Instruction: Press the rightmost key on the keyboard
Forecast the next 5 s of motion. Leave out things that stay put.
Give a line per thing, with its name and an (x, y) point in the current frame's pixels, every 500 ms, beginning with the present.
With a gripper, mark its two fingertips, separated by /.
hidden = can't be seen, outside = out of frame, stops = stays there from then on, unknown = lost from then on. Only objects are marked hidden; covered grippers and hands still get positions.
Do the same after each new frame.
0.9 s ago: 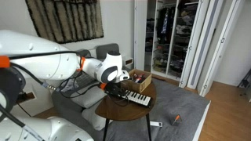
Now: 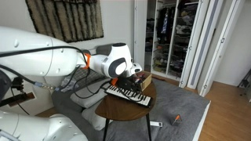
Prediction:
gripper: (137, 94)/(126, 91) (144, 95)/(135, 93) (145, 100)/(141, 99) (146, 102)/(146, 102) (147, 103)/(147, 103) (147, 104)/(147, 104) (147, 104)/(147, 104) (148, 102)/(147, 102) (150, 97)/(144, 96) (148, 91)/(137, 90) (137, 86)/(126, 84)

